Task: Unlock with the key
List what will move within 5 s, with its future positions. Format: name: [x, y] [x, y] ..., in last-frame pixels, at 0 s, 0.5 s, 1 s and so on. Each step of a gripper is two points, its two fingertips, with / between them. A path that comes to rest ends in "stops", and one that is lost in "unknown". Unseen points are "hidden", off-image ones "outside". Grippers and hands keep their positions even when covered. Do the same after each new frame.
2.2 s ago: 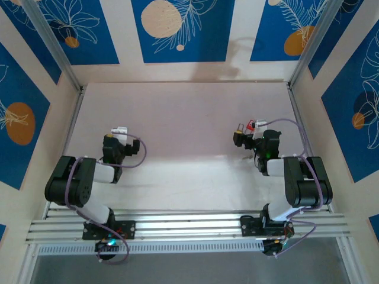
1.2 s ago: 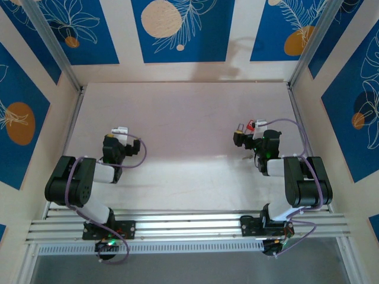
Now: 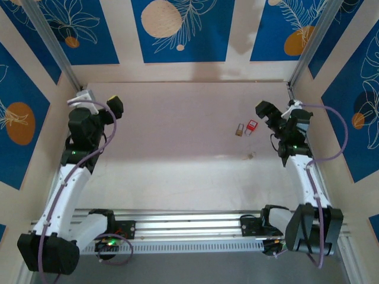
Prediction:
red padlock: [251, 127] [251, 127] [251, 127] [251, 127] [251, 127] [251, 127] [251, 128] [242, 131] [230, 134] [208, 154] [202, 160]
robot's left gripper: [92, 105]/[114, 98] [105, 118]/[121, 112] [124, 114]/[136, 109] [148, 123]/[159, 120] [158, 126]/[168, 125] stops
robot's right gripper: [260, 104]/[272, 114] [246, 126]/[256, 135] [253, 115]/[263, 122] [249, 115]/[261, 121] [248, 121]/[259, 126] [248, 122]/[259, 127] [249, 123]/[256, 127] [249, 122]/[257, 125] [228, 126]/[236, 128] [202, 152]/[210, 152] [195, 155]/[205, 155]

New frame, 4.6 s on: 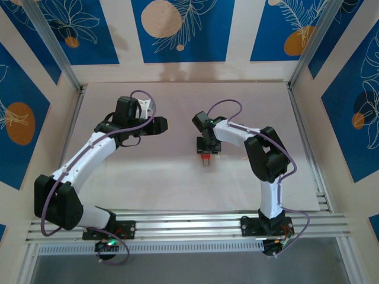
red padlock: [205, 157] [201, 160] [200, 161] [200, 161] [197, 160] stops
robot's left gripper: [158, 126]/[168, 125] [159, 127]/[169, 126] [159, 127]/[169, 126] [159, 127]/[170, 126] [159, 128]/[170, 127] [160, 128]/[170, 128] [160, 128]/[170, 128] [160, 129]/[170, 128] [160, 129]/[171, 128] [164, 131]/[174, 130] [168, 134]/[178, 134]
robot's right gripper: [202, 152]/[210, 152] [196, 155]/[207, 154] [204, 141]/[218, 142] [212, 162]/[225, 161] [200, 165]/[213, 163] [192, 159]/[205, 157] [192, 151]/[206, 149] [199, 145]/[212, 143] [202, 150]/[215, 148] [246, 143]/[257, 148] [255, 149]/[261, 154]

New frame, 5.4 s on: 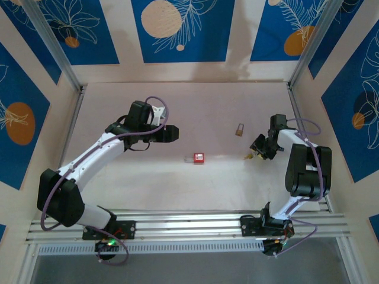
brass key with ring: [249, 156] [249, 156] [249, 156] [249, 156] [248, 155] [239, 147] [223, 135] [213, 134] [210, 142] [208, 145] [207, 147]
robot's left gripper: [169, 134]/[179, 135] [169, 136]/[180, 137] [170, 137]/[180, 138] [170, 138]/[180, 138] [170, 139]/[180, 139] [171, 140]/[182, 141] [177, 140]/[188, 148] [194, 150]/[201, 160] [206, 151]/[211, 160] [207, 148]/[211, 155] [208, 150]/[209, 152]
robot's right gripper: [253, 150]/[258, 154] [252, 152]/[257, 156] [252, 152]/[256, 155] [252, 151]/[255, 153] [253, 150]/[253, 151] [245, 144]/[245, 145] [223, 130]/[223, 130] [214, 130]/[214, 130] [213, 139]/[214, 139] [211, 141]/[211, 141] [210, 143]/[211, 143]

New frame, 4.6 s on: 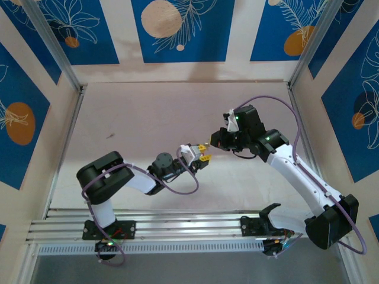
brass key with ring: [207, 145] [207, 147] [209, 148] [210, 148] [210, 140] [210, 136] [211, 140] [212, 143] [214, 145] stops
robot's left gripper: [207, 148]/[211, 154] [208, 151]/[209, 152] [208, 152]/[208, 152] [207, 152]/[207, 152] [206, 148]/[206, 148] [208, 140]/[208, 140] [210, 148]/[210, 148] [211, 149]/[211, 149] [212, 149]/[212, 149] [213, 149]/[213, 149] [212, 145]/[213, 148]
robot's right gripper: [210, 141]/[211, 141] [211, 143]/[211, 143] [215, 142]/[215, 142] [216, 142]/[217, 143] [215, 141]/[218, 142] [219, 142]/[228, 141] [215, 138]/[219, 136] [216, 138]/[219, 136] [216, 138]/[218, 137] stops

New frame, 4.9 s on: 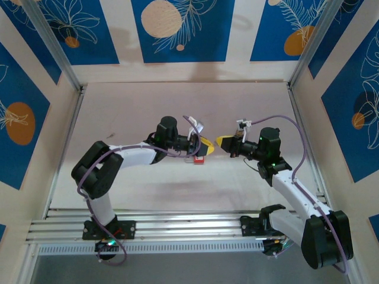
brass key with ring: [215, 144] [219, 144] [223, 147] [226, 151] [228, 152] [230, 152] [232, 151] stops
robot's left gripper: [213, 146]/[213, 149] [199, 136]/[206, 143] [194, 144]/[201, 153] [193, 155]/[200, 163] [193, 160]/[199, 167] [189, 143]/[196, 153] [194, 146]/[204, 161] [194, 153]/[202, 165] [195, 158]/[202, 168] [196, 149]/[204, 160] [195, 156]/[202, 165]
robot's right gripper: [217, 139]/[218, 139] [222, 137]/[223, 137] [228, 142]/[228, 142] [230, 146]/[230, 146] [232, 146]/[233, 146] [236, 146]/[236, 146] [237, 146]/[238, 146] stops

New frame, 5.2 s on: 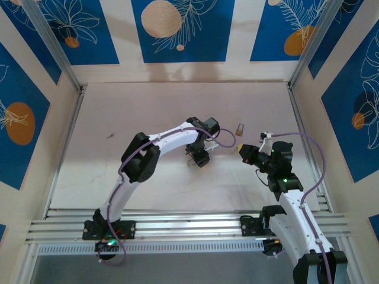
brass key with ring: [235, 151] [235, 151] [229, 152] [224, 153] [218, 154] stops
robot's left gripper: [195, 157]/[201, 165] [195, 159]/[199, 164] [198, 158]/[202, 164] [204, 163]/[208, 169] [204, 158]/[208, 164] [205, 158]/[208, 164] [206, 157]/[210, 164] stops
robot's right gripper: [240, 146]/[240, 146] [240, 146]/[240, 146] [238, 146]/[239, 146] [229, 147]/[229, 147] [224, 148]/[224, 148] [223, 149]/[224, 149] [222, 149]/[223, 149] stops

